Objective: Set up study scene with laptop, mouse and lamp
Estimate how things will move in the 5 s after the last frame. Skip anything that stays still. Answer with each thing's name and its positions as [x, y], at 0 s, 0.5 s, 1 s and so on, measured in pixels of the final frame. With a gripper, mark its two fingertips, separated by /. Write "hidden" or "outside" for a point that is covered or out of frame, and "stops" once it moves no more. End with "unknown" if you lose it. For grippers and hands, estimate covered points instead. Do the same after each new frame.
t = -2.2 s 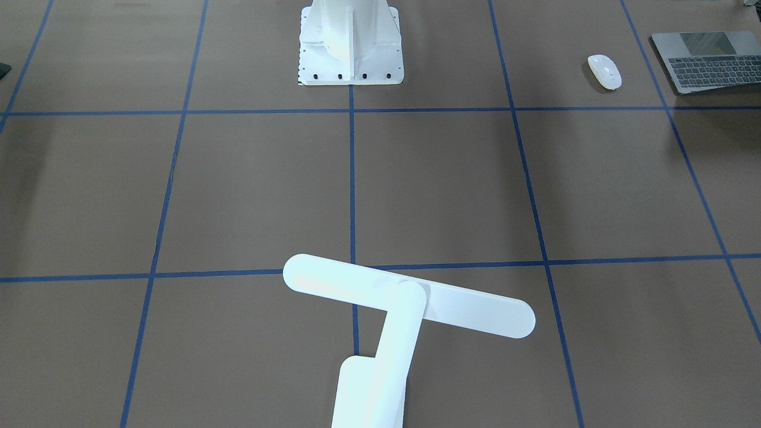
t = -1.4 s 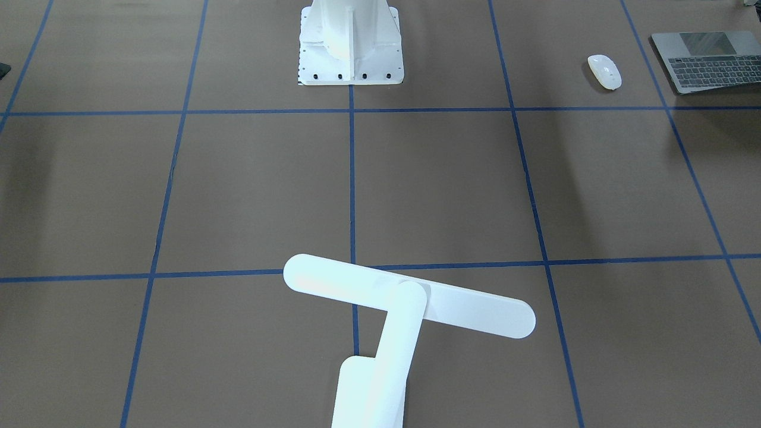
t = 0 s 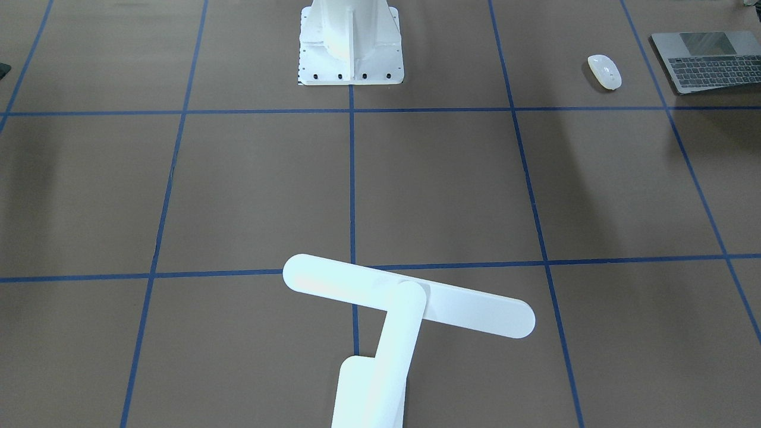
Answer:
grey laptop: [721, 67] [721, 67] [721, 67] [721, 67] [721, 67] [721, 67] [721, 67] [721, 67] [722, 67] [725, 93] [728, 133]

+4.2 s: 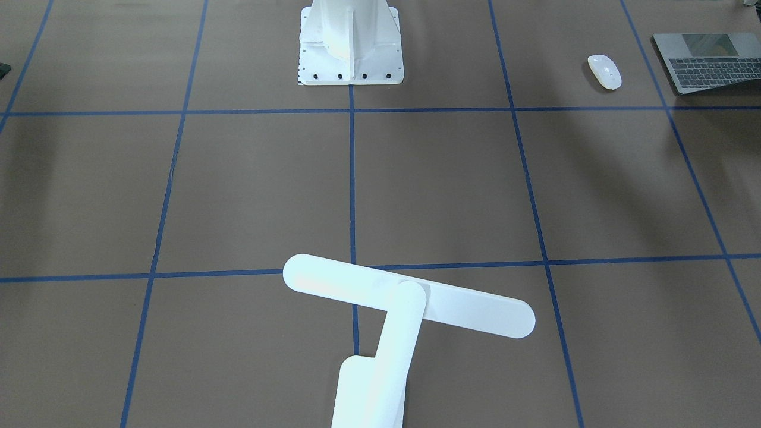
grey laptop: [723, 68] [726, 108] [729, 148] [716, 180] [665, 195] [599, 181] [539, 169] [503, 192] [467, 215] [448, 229] [439, 237]
robot's left gripper: outside outside outside outside [758, 191]/[759, 194] [611, 153]/[611, 156] [511, 138]/[511, 141] [470, 179]/[470, 182] [461, 230]/[461, 233] [461, 260]/[461, 263] [447, 277]/[447, 280]

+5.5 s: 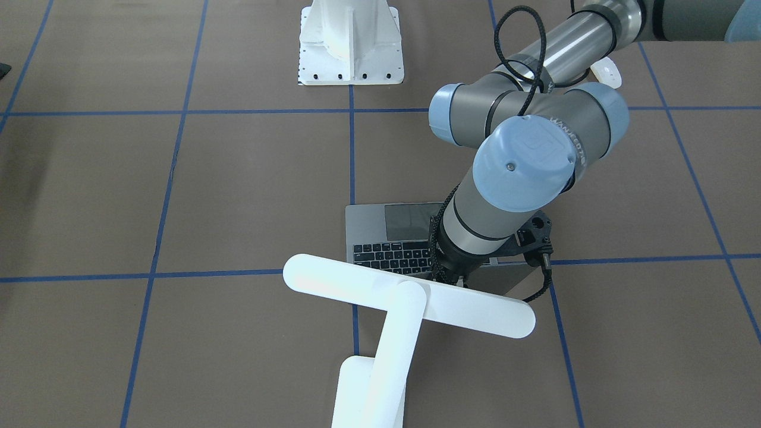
grey laptop: [430, 246] [420, 245] [414, 244] stops
robot's left gripper: [431, 276]/[432, 279] [420, 272]/[421, 275] [418, 267]/[420, 278] [441, 206]/[449, 255] [518, 137]/[513, 177] [589, 113]/[566, 138] [636, 113]/[602, 129] [640, 107]/[604, 119] [642, 105]/[605, 116] [638, 104]/[601, 114] [636, 103]/[598, 112]

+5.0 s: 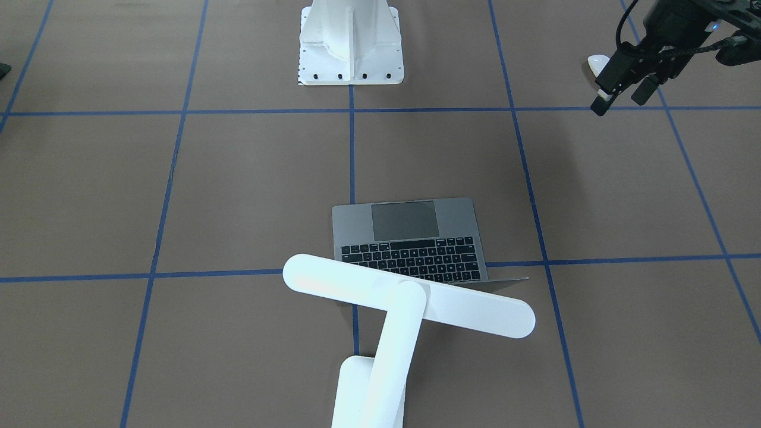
robot's left gripper: [636, 103]/[598, 112] [634, 103]/[596, 111] [634, 103]/[596, 111] [634, 102]/[596, 111] [634, 102]/[596, 110] [633, 101]/[595, 110] [633, 98]/[595, 106] [632, 94]/[594, 102] [631, 93]/[593, 100] [631, 89]/[593, 96] [631, 86]/[592, 92]

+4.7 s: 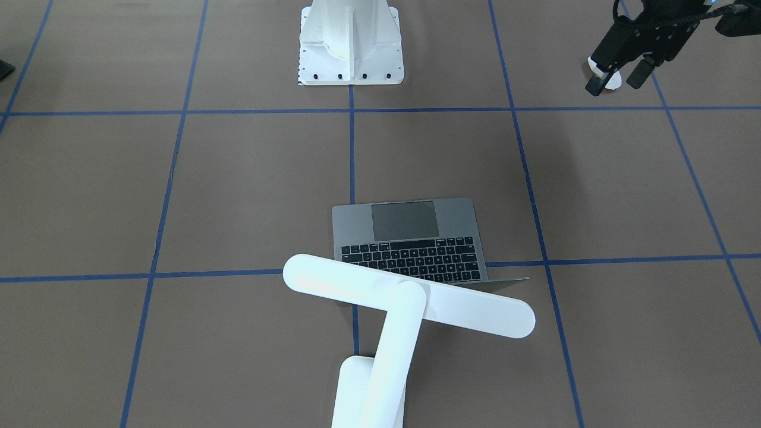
black mouse pad: [5, 70] [4, 71] [4, 72] [5, 87] [24, 134] [92, 175] [159, 216] [201, 225] [235, 226] [248, 224] [253, 224]
robot's left gripper: [631, 87]/[593, 93] [631, 85]/[592, 91] [631, 84]/[592, 90] [631, 81]/[593, 86] [636, 85]/[598, 93] [641, 91]/[604, 101] [643, 89]/[607, 100] [645, 89]/[609, 99] [645, 86]/[609, 96] [647, 83]/[611, 92] [648, 79]/[612, 88]
robot's right gripper: outside outside outside outside outside [110, 186]/[110, 186] [160, 229]/[160, 229] [197, 241]/[196, 241] [240, 234]/[240, 234] [262, 228]/[261, 229] [265, 230]/[264, 230]

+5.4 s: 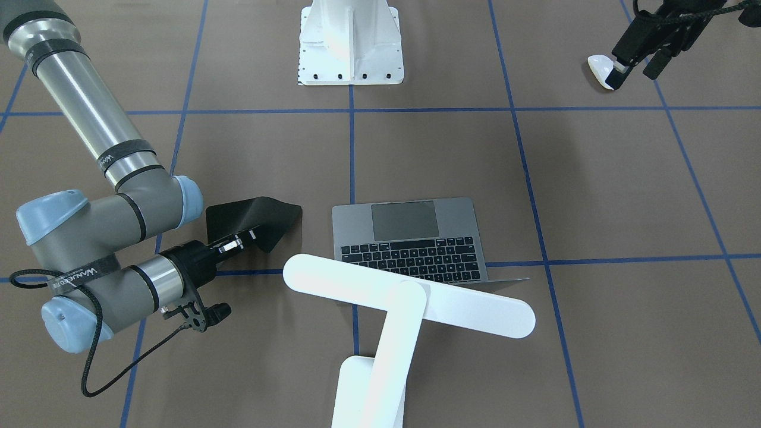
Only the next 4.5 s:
black mouse pad: [253, 224] [252, 226] [255, 233] [259, 239] stops
robot's left gripper: [648, 77]/[613, 86] [647, 72]/[612, 80] [647, 67]/[612, 74] [647, 66]/[613, 73] [647, 66]/[612, 73] [646, 66]/[612, 73] [653, 67]/[618, 75] [686, 58]/[642, 63] [704, 79]/[663, 82] [686, 77]/[652, 82]
robot's right gripper: [263, 230]/[263, 230] [264, 230]/[257, 233] [252, 242]/[244, 244] [230, 257]/[221, 260] [172, 254]/[162, 256] [88, 241]/[79, 240] [2, 217]/outside outside outside outside

